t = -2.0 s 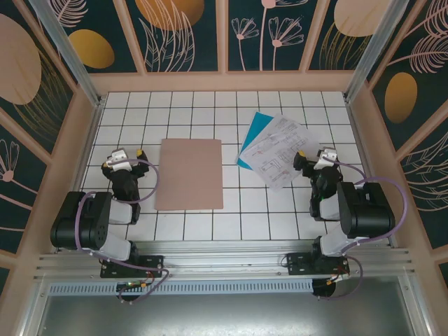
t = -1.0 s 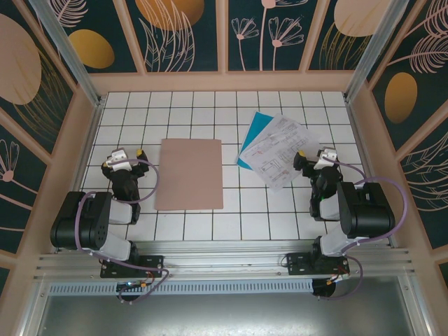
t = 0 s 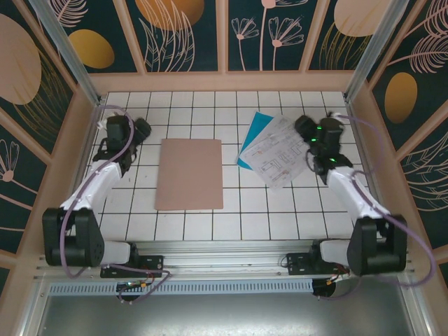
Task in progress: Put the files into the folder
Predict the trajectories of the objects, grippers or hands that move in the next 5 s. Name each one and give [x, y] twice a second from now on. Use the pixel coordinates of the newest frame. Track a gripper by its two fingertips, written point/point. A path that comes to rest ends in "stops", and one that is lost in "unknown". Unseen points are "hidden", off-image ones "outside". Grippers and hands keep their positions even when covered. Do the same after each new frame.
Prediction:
pinkish-brown folder: [190, 173] [191, 172] [195, 169] [196, 165] [196, 164] stops
robot's left gripper: [126, 138]/[141, 124] [156, 177]/[166, 170] [164, 172]/[170, 167] [163, 170]/[170, 164] [162, 167]/[170, 162] [160, 170]/[171, 158] [174, 202]/[178, 184] [178, 200]/[180, 183] [179, 198]/[180, 182] [180, 198]/[181, 184] [180, 193]/[181, 184]
robot's right gripper: [303, 119]/[314, 130] [220, 149]/[230, 152] [212, 152]/[221, 155] [217, 152]/[226, 156] stops

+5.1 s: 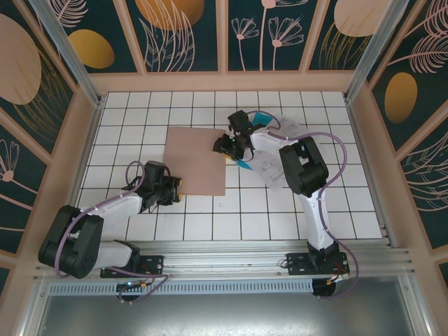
pinkish-brown folder: [195, 160] [193, 159] [193, 159] [194, 159] [196, 160] [196, 155] stops
robot's left gripper: [181, 192]/[181, 184] [181, 188]/[181, 185] [181, 185]/[181, 185] [180, 186]/[180, 185] [182, 186]/[182, 185] [183, 184]/[184, 173] [185, 160]/[196, 152] [177, 176]/[191, 166] [208, 148]/[222, 147] [210, 152]/[221, 156] [213, 155]/[215, 155]
robot's right gripper: [216, 152]/[225, 157] [215, 151]/[224, 156] [214, 151]/[223, 156] [217, 151]/[226, 157] [218, 155]/[222, 158] [219, 154]/[219, 154] [221, 144]/[221, 144] [218, 147]/[218, 147] [217, 143]/[217, 143] [215, 139]/[215, 139] [214, 140]/[215, 140]

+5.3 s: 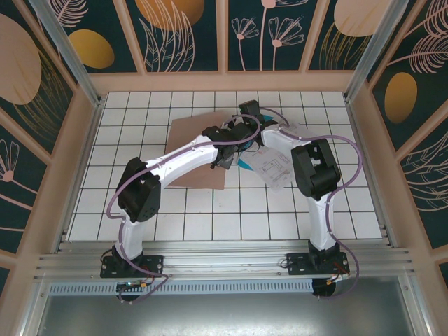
pinkish-brown folder: [197, 151] [195, 151] [194, 151] [194, 149] [190, 147] [182, 149] [178, 151] [177, 153] [179, 155] [187, 154] [196, 154]
robot's left gripper: [213, 156]/[214, 156] [207, 157]/[212, 159] [202, 156]/[203, 156] [193, 151]/[194, 151] [178, 145]/[179, 146] [114, 153]/[132, 142] [108, 149]/[123, 132] [158, 151]/[171, 144] [196, 151]/[208, 151] [203, 157]/[214, 157] [217, 155]/[228, 154]
robot's right gripper: [214, 140]/[214, 140] [213, 139]/[214, 139] [215, 133]/[219, 140] [218, 136]/[223, 141] [215, 149]/[221, 153] [220, 148]/[225, 153] [222, 145]/[228, 150] [235, 132]/[242, 138] [281, 151]/[286, 158] [294, 149]/[299, 156] [296, 150]/[302, 156]

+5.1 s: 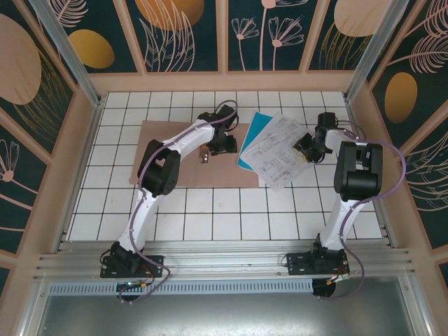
pinkish-brown folder: [197, 154] [201, 154] [202, 155] [214, 155] [214, 159] stops
white printed sheet: [280, 150] [279, 150] [277, 150] [269, 152] [265, 155] [265, 155] [265, 155] [265, 158] [265, 158] [265, 158] [258, 149]
white printed sheet: [277, 148] [275, 147] [272, 147] [265, 148] [261, 150] [261, 150] [261, 150] [260, 151] [260, 151] [261, 151] [256, 148]
blue sheet: [269, 145] [269, 145] [267, 145] [261, 146] stops
robot's left gripper: [221, 154]/[232, 152] [207, 141]/[221, 138] [196, 150]/[207, 147] [209, 150]/[219, 147] [208, 156]/[217, 150] [219, 135]/[229, 131] [238, 144]/[246, 144] [239, 152]/[247, 153] [238, 153]/[246, 154] [242, 154]/[243, 154] [242, 142]/[242, 142]
robot's right gripper: [296, 150]/[302, 156] [292, 148]/[299, 154] [290, 147]/[296, 152] [283, 148]/[290, 152] [278, 150]/[285, 155] [281, 142]/[288, 148] [289, 150]/[295, 157] [288, 154]/[294, 160] [288, 153]/[293, 160] [287, 153]/[293, 160] [291, 142]/[298, 148]

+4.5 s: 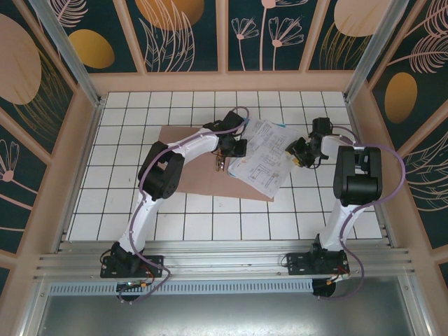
white printed sheet: [265, 158] [258, 149] [245, 148] [248, 147] [216, 142] [215, 148] [214, 154] [214, 158] stops
white printed sheet: [261, 151] [256, 148] [238, 154] [237, 155] [239, 155] [248, 155] [257, 154] [262, 154] stops
robot's left gripper: [242, 154]/[243, 154] [241, 142]/[242, 141] [226, 145]/[227, 145] [227, 141]/[228, 141] [186, 131]/[186, 131] [191, 141]/[191, 141] [193, 152]/[194, 152] [190, 160]/[191, 160] [191, 162]/[191, 161] stops
robot's right gripper: [287, 153]/[293, 160] [291, 141]/[298, 148] [281, 142]/[288, 148] [279, 145]/[286, 151] [240, 164]/[249, 167] [255, 161]/[263, 164] [255, 157]/[265, 160] [237, 160]/[246, 164] [232, 162]/[242, 166] [228, 157]/[236, 161] [225, 157]/[231, 160]

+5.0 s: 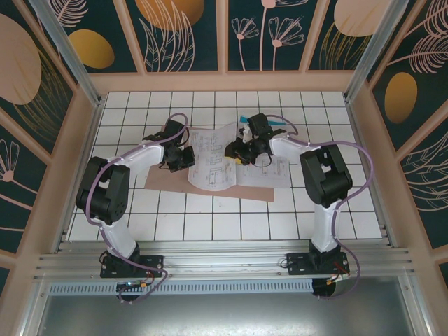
white printed sheet: [213, 158] [216, 153] [219, 149] [220, 137] [214, 134] [208, 137] [205, 145] [197, 150] [186, 153] [180, 154] [178, 156]
robot's left gripper: [191, 164]/[191, 164] [191, 163]/[191, 163] [172, 160]/[184, 154] [144, 178]/[159, 161] [144, 182]/[159, 164] stops
robot's right gripper: [225, 157]/[231, 160] [222, 162]/[226, 164] [230, 159]/[230, 159] [232, 139]/[232, 139] [222, 143]/[222, 143] [215, 145]/[215, 145] [215, 154]/[215, 154] [208, 155]/[208, 155] [197, 157]/[197, 157] [193, 159]/[193, 159] [190, 163]/[190, 163]

